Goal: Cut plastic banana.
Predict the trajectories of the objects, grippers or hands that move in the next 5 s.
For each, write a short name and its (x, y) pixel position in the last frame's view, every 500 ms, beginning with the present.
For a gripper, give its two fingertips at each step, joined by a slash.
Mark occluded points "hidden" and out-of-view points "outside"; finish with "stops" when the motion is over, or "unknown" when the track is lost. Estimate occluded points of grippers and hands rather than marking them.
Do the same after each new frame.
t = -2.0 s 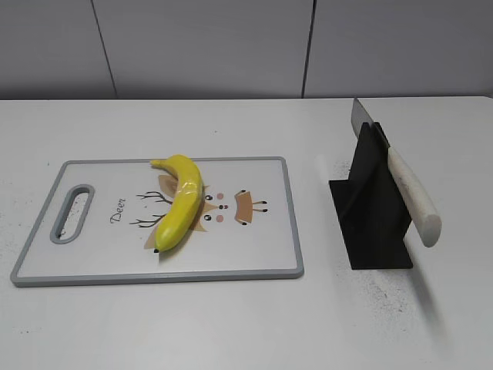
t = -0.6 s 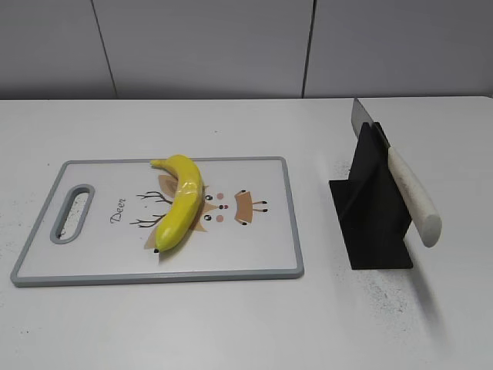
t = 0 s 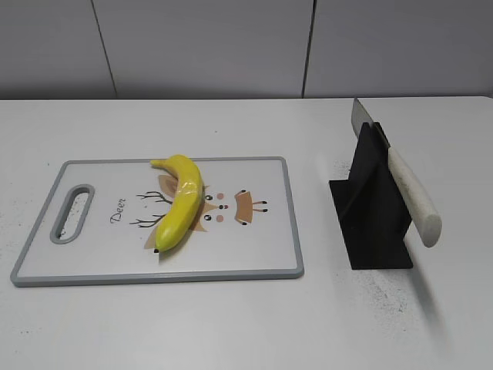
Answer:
white-handled kitchen knife: (396, 173) (396, 173) (396, 173) (396, 173) (396, 173) (396, 173) (397, 173) (402, 162) (416, 140) (389, 103) (343, 62)
robot's right gripper: outside outside outside outside (455, 168)/outside (391, 219)/(436, 219) (393, 228)/(416, 229) (397, 222)/(414, 224) (427, 170)/(445, 172) (436, 112)/(454, 113) (406, 68)/(420, 63)

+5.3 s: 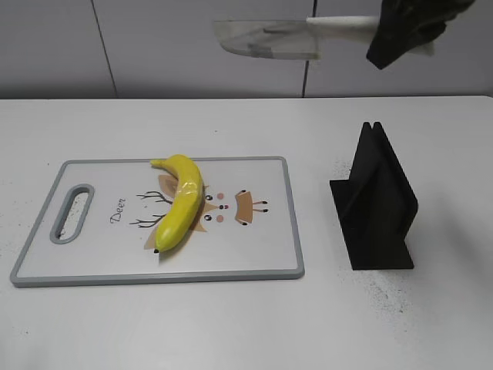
white-handled kitchen knife: (313, 36) (266, 65) (219, 95) (193, 111) (195, 113) (207, 128) (216, 177) (216, 154) (220, 107) (227, 83) (235, 59)
robot's left gripper: outside outside (86, 71)/(89, 109) (98, 113)/(96, 142) (100, 129)/(100, 129) (120, 148)/(120, 148) (140, 189)/(140, 190) (138, 165)/(138, 165) (125, 116)/(125, 117) (136, 74)/(145, 116) (85, 35)/(113, 66)
robot's right gripper: (370, 54)/(379, 47) (315, 82)/(316, 72) (270, 112)/(270, 102) (264, 112)/(264, 103) (265, 113)/(265, 104) (279, 130)/(279, 121) (282, 199)/(282, 192) (284, 173)/(284, 165) (290, 125)/(290, 116) (286, 127)/(286, 119) (293, 82)/(298, 75)

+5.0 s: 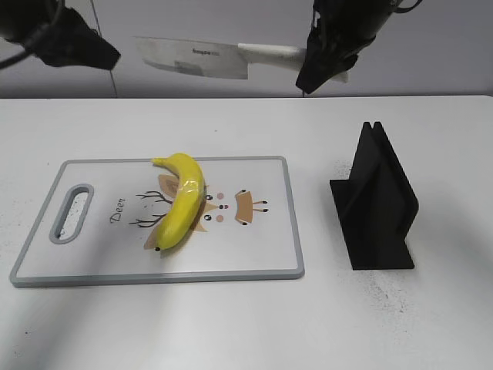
white-handled kitchen knife: (235, 59) (271, 47) (327, 13) (357, 46) (387, 78) (402, 107) (411, 131) (414, 146) (412, 166) (409, 178) (407, 188)
robot's left gripper: (85, 35)/(113, 66) outside outside outside outside stops
robot's right gripper: (293, 82)/(298, 75) (311, 73)/(320, 69) (350, 41)/(362, 38) (383, 42)/(398, 40) (405, 103)/(420, 102) (418, 171)/(434, 171) (419, 173)/(435, 174) (423, 186)/(440, 188) (422, 212)/(439, 215) (408, 223)/(445, 229) (395, 162)/(461, 169)

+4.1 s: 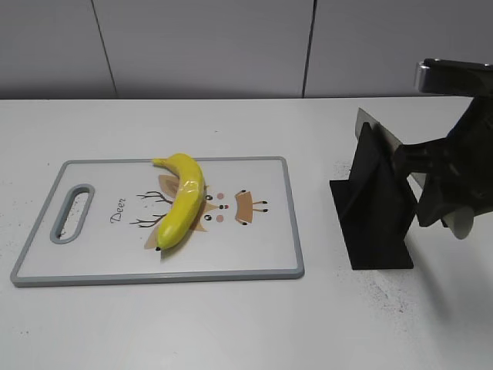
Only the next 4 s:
white-handled kitchen knife: (411, 171) (409, 181) (406, 190) stops
robot's right gripper: (418, 217)/(435, 220) (396, 221)/(455, 230) (416, 131)/(482, 132) outside outside outside stops

